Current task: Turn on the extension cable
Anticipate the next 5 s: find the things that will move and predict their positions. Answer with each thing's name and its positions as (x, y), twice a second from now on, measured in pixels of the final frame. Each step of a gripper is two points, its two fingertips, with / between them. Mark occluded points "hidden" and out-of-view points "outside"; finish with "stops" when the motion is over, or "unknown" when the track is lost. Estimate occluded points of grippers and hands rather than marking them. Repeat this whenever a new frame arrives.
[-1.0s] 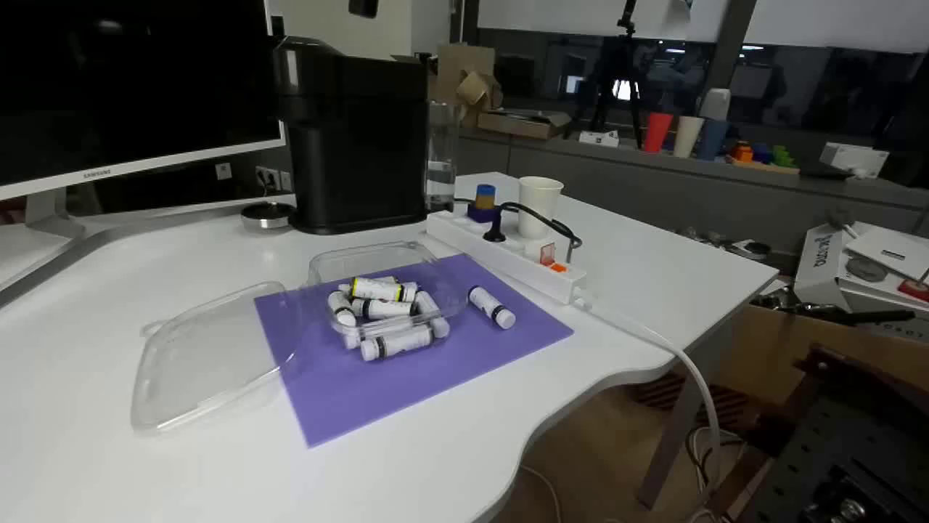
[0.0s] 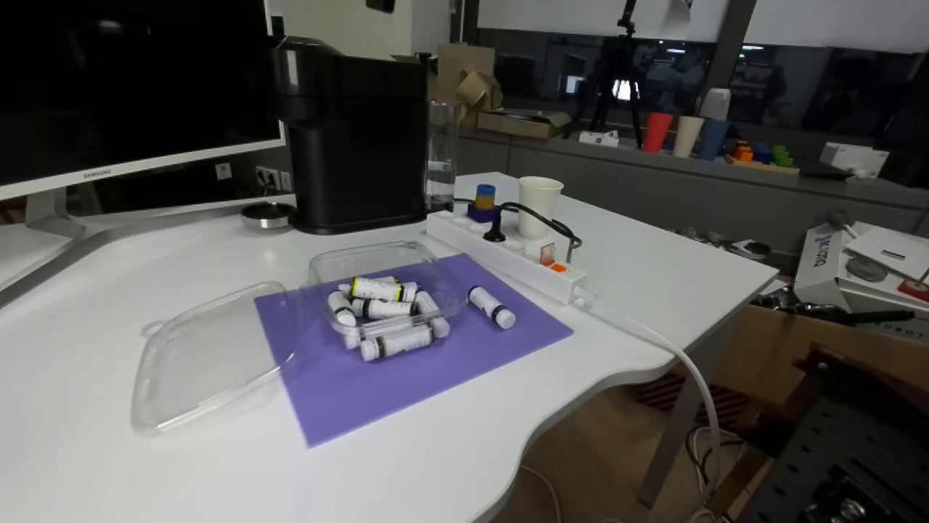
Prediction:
gripper: (375, 4)/outside (506, 47)/(424, 30) (572, 95)/(528, 92) (579, 113)/(531, 118) (588, 172)/(564, 177) (572, 194)/(572, 194) (567, 200)/(567, 200) (567, 225)/(567, 225) (567, 253)/(566, 254) (561, 260)/(561, 261) (562, 265)/(562, 265)

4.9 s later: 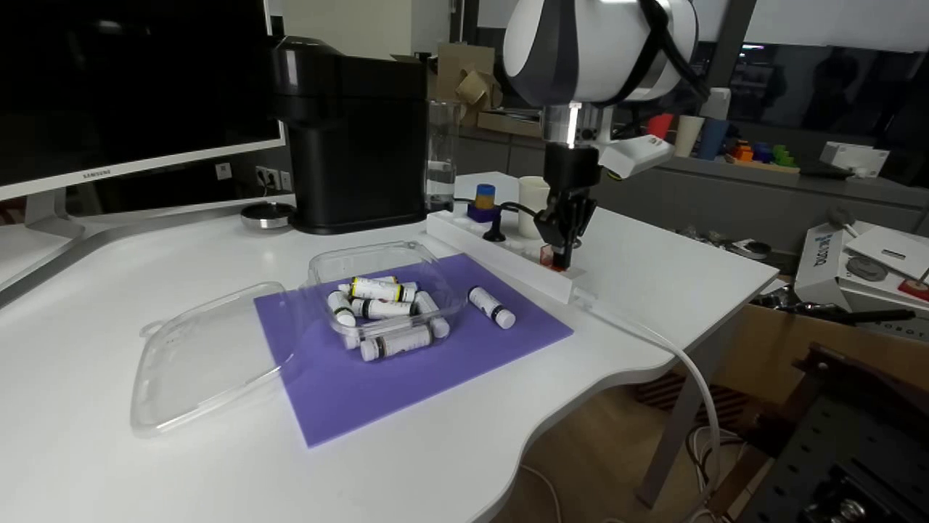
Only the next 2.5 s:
gripper: (561, 264)/(561, 264) (563, 265)/(563, 265) (563, 265)/(563, 265) (557, 257)/(557, 257) (562, 226)/(554, 233) (574, 188)/(552, 202)

